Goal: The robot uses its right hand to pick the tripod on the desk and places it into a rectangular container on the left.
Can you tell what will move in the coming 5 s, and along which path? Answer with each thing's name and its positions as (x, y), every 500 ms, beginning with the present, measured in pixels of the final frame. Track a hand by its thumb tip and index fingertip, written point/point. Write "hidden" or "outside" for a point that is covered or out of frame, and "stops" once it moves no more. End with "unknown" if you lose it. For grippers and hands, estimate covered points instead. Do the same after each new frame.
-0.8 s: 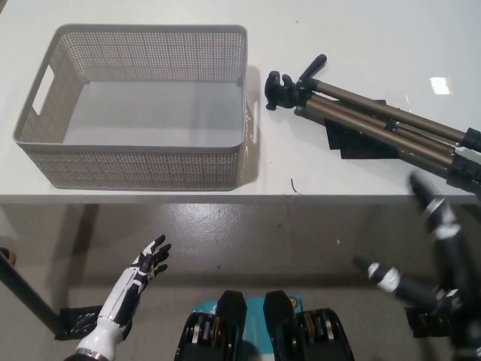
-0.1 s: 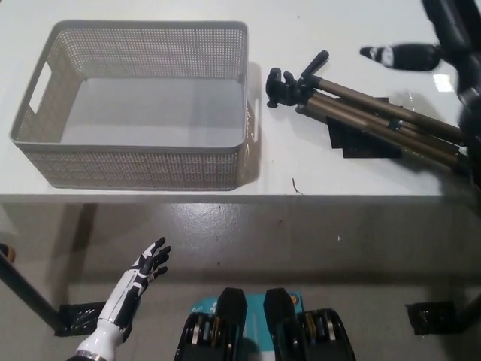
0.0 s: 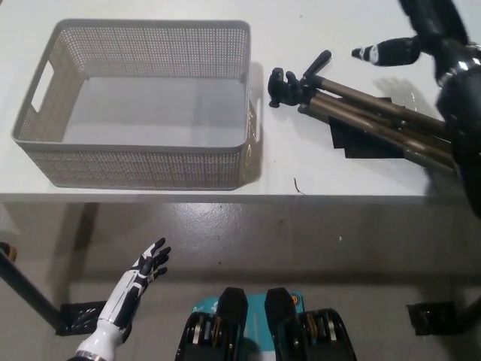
bronze and black folded tripod: (391, 126) (391, 126) (391, 126) (391, 128) (388, 133) (396, 120) (408, 51) hidden (236, 35) (219, 83) (180, 83)
left robot hand: (150, 258)/(164, 239) (150, 258)/(165, 238) (157, 262)/(168, 240) (158, 263)/(168, 241) (157, 260)/(168, 237) (158, 263)/(170, 241) (159, 263)/(169, 241) (158, 263)/(169, 242) (160, 267)/(171, 245) (167, 271)/(179, 250) (174, 275)/(185, 254)
right robot hand: (352, 53)/(389, 0) (350, 96)/(356, 25) (339, 121)/(351, 60) (350, 148)/(351, 89) (341, 154)/(350, 112) (355, 139)/(366, 99) (370, 71)/(384, 32) outside (208, 68)/(188, 17) (183, 112)/(163, 65) (126, 74)/(92, 0)

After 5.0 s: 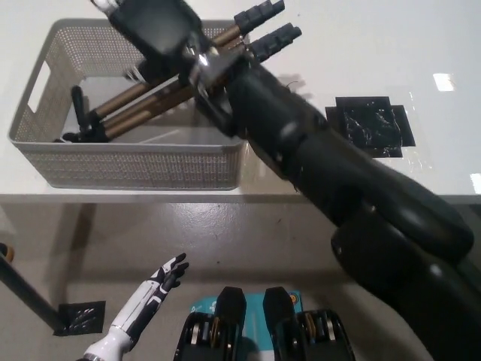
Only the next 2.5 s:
left robot hand: (174, 275)/(185, 254) (175, 278)/(186, 257) (176, 278)/(187, 258) (177, 273)/(188, 253) (178, 261)/(188, 241) (177, 256)/(187, 236)
right robot hand: (126, 74)/(92, 0) outside outside (345, 224)/(392, 129) (333, 314)/(382, 245) (328, 316)/(371, 247)

